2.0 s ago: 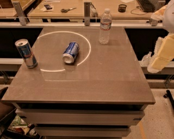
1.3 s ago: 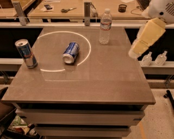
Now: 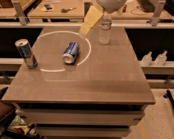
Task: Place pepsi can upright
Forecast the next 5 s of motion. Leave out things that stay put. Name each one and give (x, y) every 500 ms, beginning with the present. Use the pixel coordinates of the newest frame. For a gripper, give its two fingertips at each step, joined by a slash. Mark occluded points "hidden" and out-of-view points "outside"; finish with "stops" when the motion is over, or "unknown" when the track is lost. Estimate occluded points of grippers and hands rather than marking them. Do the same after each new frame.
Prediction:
yellow two-finger gripper: (82, 36)/(119, 16) (80, 34)/(118, 15) (73, 36)/(114, 23) (65, 43)/(109, 34) (57, 48)/(103, 42) (51, 49)/(97, 47) (50, 46)/(94, 46) (49, 45)/(92, 46) (51, 46)/(91, 47) (53, 46)/(92, 47) (55, 46)/(94, 48)

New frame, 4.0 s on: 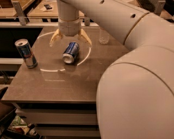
yellow two-finger gripper: (51, 46)/(91, 47) (53, 46)/(92, 47) (55, 46)/(94, 48) (55, 45)/(93, 47) (57, 46)/(90, 47) (59, 47)/(86, 48) (62, 48)/(82, 49) (63, 48)/(80, 49) (63, 48)/(79, 49) (64, 48)/(79, 49) (65, 48)/(80, 49)

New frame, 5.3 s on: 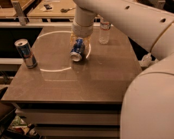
blue pepsi can: (78, 50) (84, 46) (90, 42) (94, 34) (96, 27) (95, 21) (92, 16) (90, 13) (89, 11) (87, 12) (86, 16)
yellow two-finger gripper: (71, 46)/(87, 49) (78, 42)/(92, 46) (84, 34)/(98, 42) (89, 26)/(103, 34) (91, 20)/(105, 26) (90, 15)/(104, 18) (88, 11)/(101, 11) (84, 9)/(98, 7) (83, 8)/(96, 5) (81, 10)/(95, 5) (80, 15)/(94, 10)

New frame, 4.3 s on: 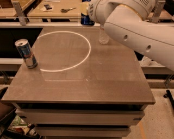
blue pepsi can: (88, 11) (87, 15) (86, 19) (86, 23) (88, 27) (88, 31) (86, 32) (85, 33) (82, 36) (79, 40) (79, 42)
yellow two-finger gripper: (82, 8)/(95, 4) (81, 13)/(94, 8) (80, 19)/(93, 13) (80, 24)/(93, 17) (82, 29)/(94, 21) (82, 32)/(94, 25) (81, 33)/(92, 26) (80, 34)/(91, 27) (77, 37)/(88, 31) (75, 41)/(86, 34) (74, 42)/(86, 36)

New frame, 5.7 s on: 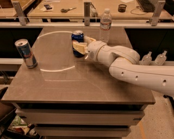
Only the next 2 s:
yellow two-finger gripper: (74, 45)/(85, 38) (73, 46)/(85, 39) (73, 46)/(85, 40) (71, 47)/(86, 39) (66, 49)/(89, 38)

